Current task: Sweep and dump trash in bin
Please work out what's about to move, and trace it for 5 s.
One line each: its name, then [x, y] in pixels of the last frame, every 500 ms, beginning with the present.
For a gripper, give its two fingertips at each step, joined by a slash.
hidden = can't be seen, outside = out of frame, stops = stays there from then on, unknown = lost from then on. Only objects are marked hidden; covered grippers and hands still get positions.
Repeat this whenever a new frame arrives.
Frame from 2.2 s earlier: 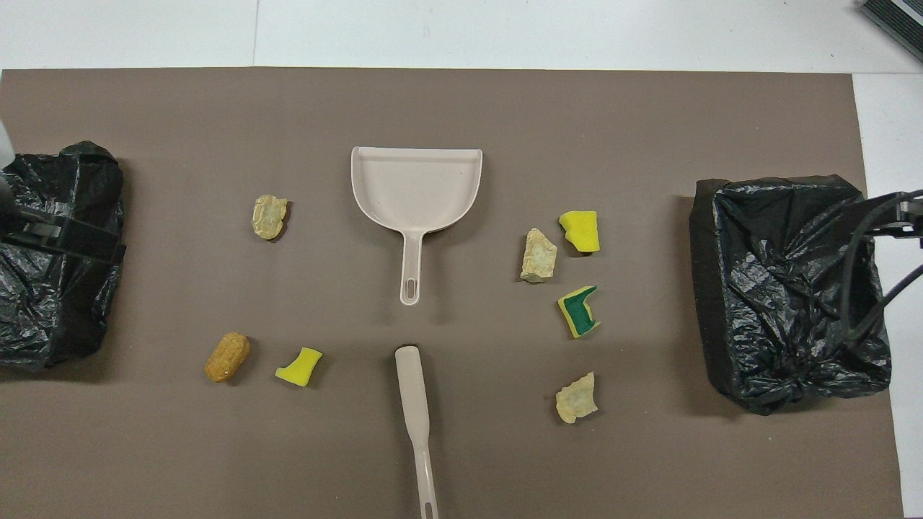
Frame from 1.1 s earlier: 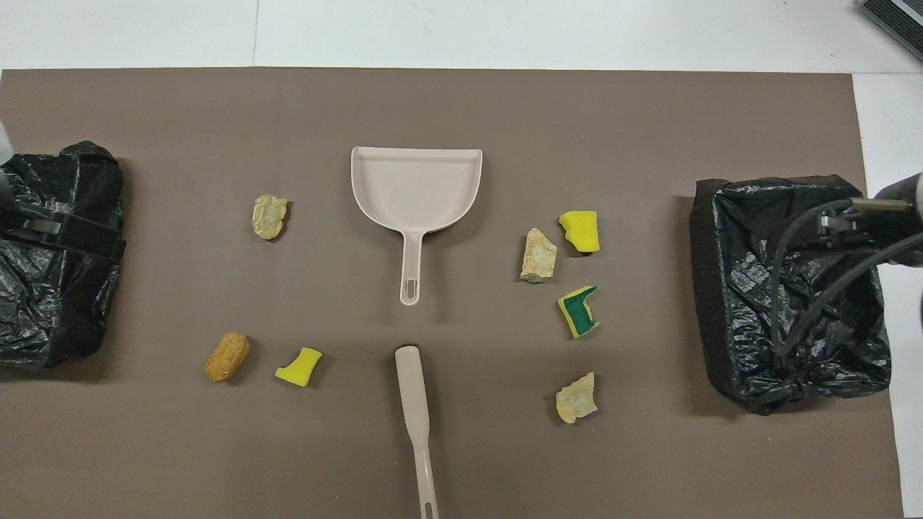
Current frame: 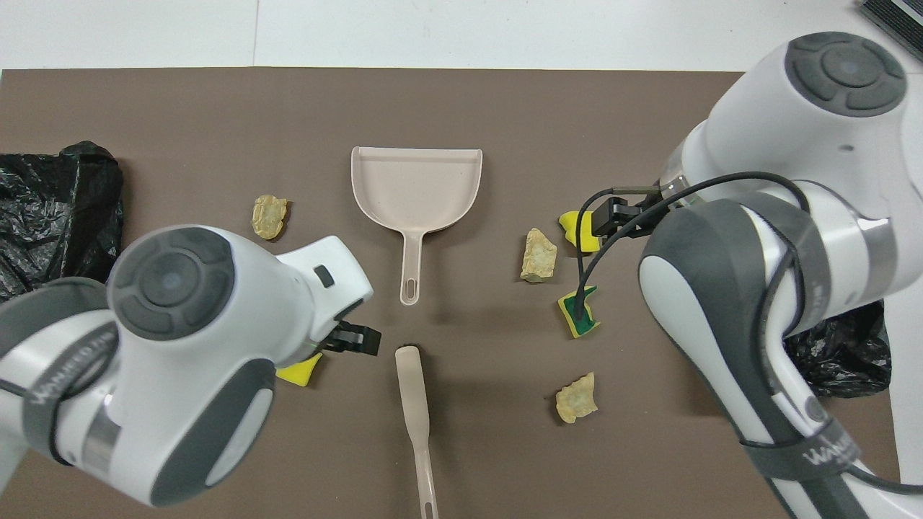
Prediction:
beige hand brush: [418, 431] [418, 431] [418, 431] [418, 431] [418, 431] [420, 429] [416, 425] [385, 412] [323, 380] [225, 352] [190, 358]
robot's left gripper: [357, 340]/[290, 327] [423, 435]/[362, 423] [460, 492]/[403, 482] [464, 499]/[407, 492] [463, 505]/[409, 499] [436, 491]/[418, 490] [424, 483]/[407, 483] [373, 465]/[355, 466] [292, 410]/[273, 416] [219, 391]/[201, 398] [191, 413]/[172, 414]
robot's right gripper: [672, 241]/[605, 238] [629, 244]/[566, 230] [629, 267]/[566, 257] [634, 274]/[569, 270] [634, 273]/[570, 271] [634, 273]/[570, 271] [634, 272]/[570, 271] [634, 272]/[570, 271] [634, 272]/[570, 271] [615, 266]/[552, 266] [540, 275]/[479, 273]

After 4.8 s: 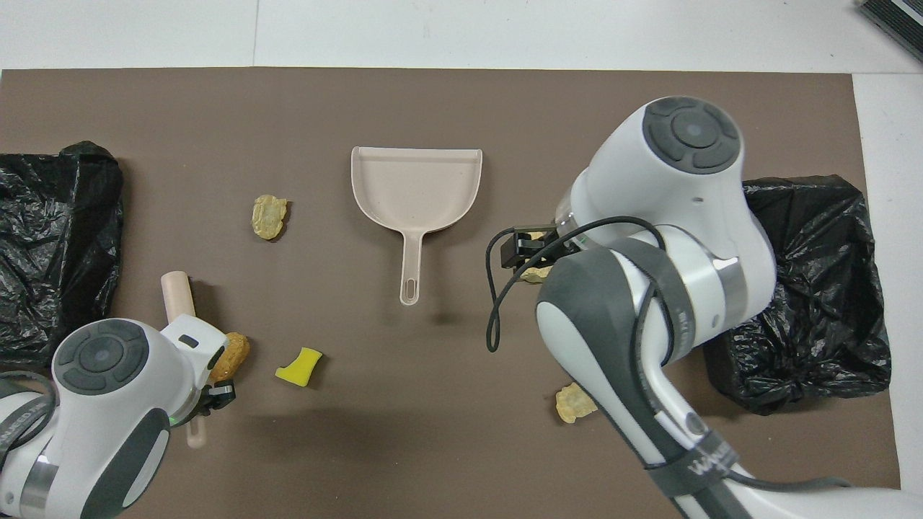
beige dustpan: [415, 206] [415, 206] [415, 206] [415, 206] [420, 202] [439, 186] [459, 177] [478, 184] [493, 209] [495, 259] [490, 303]
beige hand brush: [186, 356] [198, 360] [217, 362] [221, 328] [192, 263] [187, 195] [209, 232] [227, 315] [200, 347] [175, 379] [169, 395]
pale pastry piece: [270, 216] [270, 216] [270, 216] [270, 216] [270, 216] [270, 217] [274, 226] [308, 305] [310, 325] stops
brown oval nugget: [226, 356] [231, 359] [258, 366] stops
robot's left gripper: [201, 408]/[182, 413] [191, 416]/[172, 413] [197, 416]/[180, 410] [188, 370]/[171, 364] [151, 309]/[135, 302] [149, 239]/[135, 230] [165, 270]/[155, 259] [177, 357]/[168, 344] [153, 395]/[141, 383] [146, 438]/[129, 433] [156, 454]/[137, 453]
robot's right gripper: [571, 268]/[510, 268] [494, 281]/[437, 275] [448, 277]/[395, 271] [431, 276]/[399, 274] [431, 272]/[404, 272] [449, 251]/[430, 251] [498, 235]/[480, 241] [553, 218]/[542, 232] [576, 209]/[571, 227] [576, 236]/[576, 254] [571, 280]/[573, 299]

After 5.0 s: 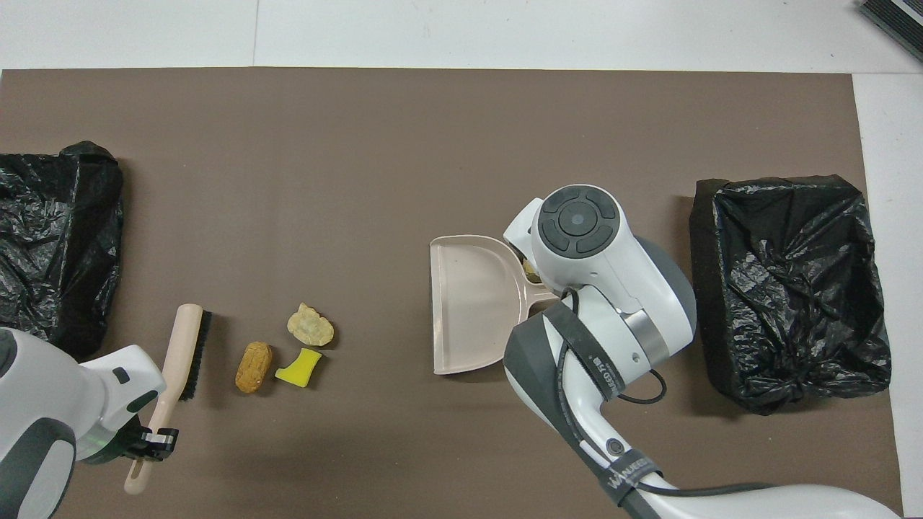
beige dustpan: [490, 303] [484, 312] [483, 313] [483, 313] [482, 314] [472, 313] [477, 303] [490, 295] [526, 301] [601, 261] [699, 242]
beige hand brush: [167, 395] [200, 401] [257, 382] [340, 356] [397, 368] [434, 364] [403, 373] [398, 386] [397, 417] [419, 446] [420, 448]
pale pastry piece: [310, 326] [310, 326] [313, 323] [382, 300] [422, 272] [446, 270] [447, 269] [459, 259] [490, 265] [561, 223] [656, 201]
brown oval nugget: [252, 366] [252, 366] [283, 355] [366, 330] [428, 308] [484, 294] [488, 280] [501, 270] [535, 274] [612, 234] [713, 212]
yellow sponge piece: [298, 368] [298, 368] [320, 359] [396, 350] [425, 344] [461, 336] [441, 324] [453, 318] [490, 326] [561, 287] [658, 270]
robot's left gripper: [156, 453]/[136, 452] [197, 458]/[178, 459] [269, 436]/[252, 439] [350, 404]/[334, 406] [416, 431]/[400, 429] [425, 427]/[408, 425] [405, 439]/[387, 437] [401, 470]/[383, 471] [427, 512]/[409, 512] stops
robot's right gripper: [570, 279]/[573, 298] [562, 287]/[565, 306] [562, 287]/[565, 306] [562, 287]/[565, 306] [562, 299]/[563, 317] [558, 301]/[558, 319] [567, 285]/[567, 304] [596, 279]/[599, 298] [639, 271]/[643, 291] [710, 239]/[712, 259] [844, 219]/[847, 242]

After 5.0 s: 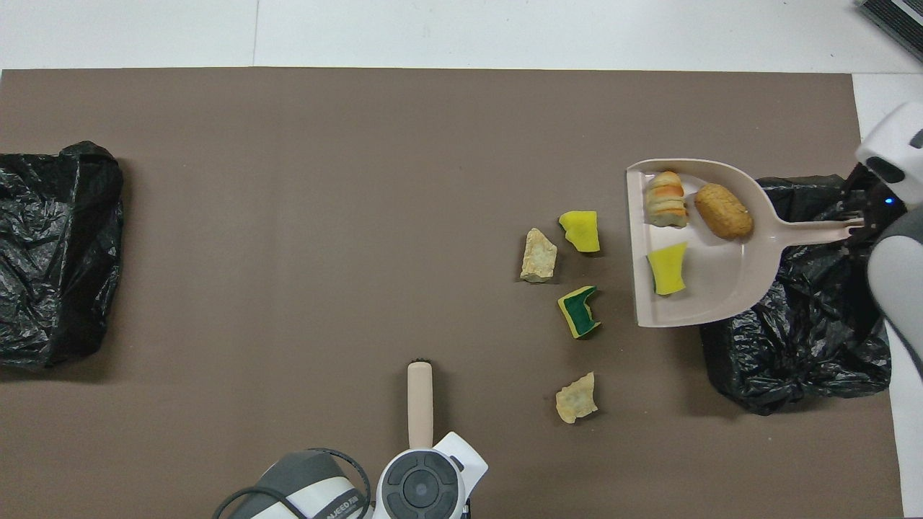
beige dustpan: [708, 241] [847, 262] [872, 294] [870, 300] [869, 291] [872, 282] [835, 264] [790, 241] [723, 218] [627, 202] [528, 210]
pale pastry piece: [665, 199] [804, 219] [832, 250] [773, 255] [745, 256] [744, 255] hidden hidden hidden hidden [744, 255]
brown oval nugget: [723, 211] [864, 232] [884, 262] [811, 264] [777, 266] [776, 267] hidden hidden hidden hidden [776, 267]
yellow sponge piece: [668, 268] [805, 288] [837, 317] [836, 322] [827, 316] [811, 307] [801, 307] [793, 307] [792, 307] hidden [792, 307]
robot's left gripper: [431, 513]/[414, 514] [444, 499]/[402, 502] [432, 400]/[372, 398] [300, 271]/[230, 258] [201, 233]/[126, 219] [199, 247]/[124, 233] [179, 248]/[102, 236] [178, 248]/[101, 235] [175, 243]/[96, 229] [174, 242]/[94, 229] [162, 241]/[83, 230]
robot's right gripper: [858, 219]/[861, 242] outside outside outside outside outside outside outside/[918, 288] [822, 275]/[804, 291] [684, 278]/[663, 286] [552, 285]/[532, 289]

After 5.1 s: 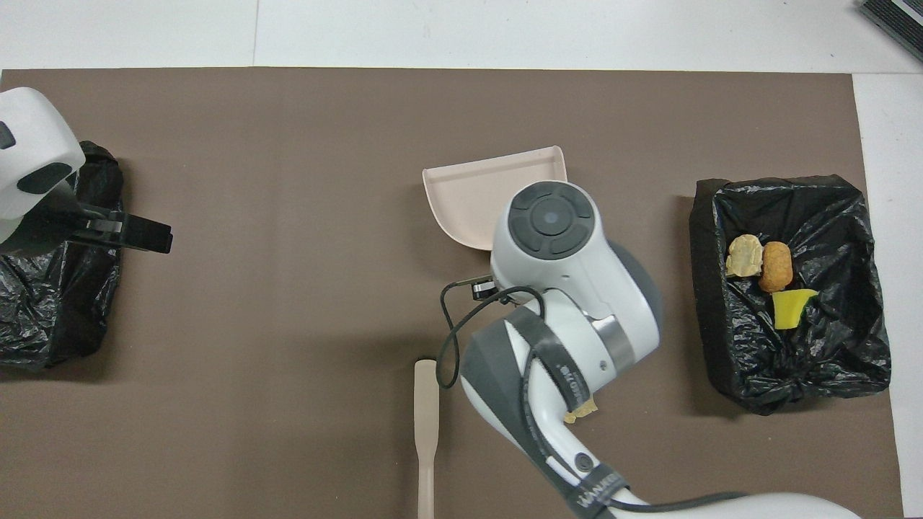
beige dustpan: [505, 212] [446, 213] [427, 219] stops
robot's left gripper: [161, 241]/[82, 230] [159, 237]/[78, 226] [159, 233]/[78, 222] [154, 234]/[73, 224] [149, 234]/[68, 224] [153, 236]/[72, 225] [153, 236]/[72, 225] [150, 235]/[69, 224] [214, 238]/[138, 220] [350, 293]/[287, 267] [426, 341]/[368, 323]
robot's right gripper: [525, 291]/[505, 294] [460, 283]/[441, 285] [437, 284]/[414, 284] [496, 249]/[437, 248] [609, 208]/[544, 213] [713, 189]/[646, 197] [831, 180]/[759, 187] [915, 212]/[839, 215] [890, 238]/[812, 244] [887, 240]/[810, 247] [898, 243]/[820, 248]

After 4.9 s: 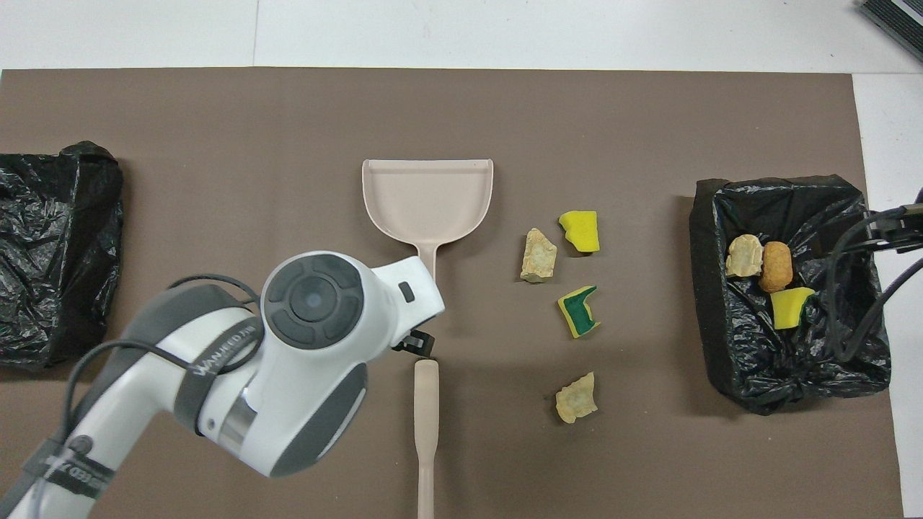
beige dustpan: [427, 219] [427, 219] [427, 219] [431, 217] [436, 207] [404, 200] [374, 207] [347, 217] [320, 226] [312, 231] [312, 234]
robot's left gripper: [409, 339]/[351, 319] [441, 308]/[386, 295] [448, 281]/[396, 269] [435, 277]/[412, 272] [425, 272]/[407, 266] [360, 247]/[344, 235] [291, 246]/[283, 227] [249, 239]/[246, 219] [231, 236]/[230, 216] [222, 240]/[222, 220] [222, 241]/[222, 221]

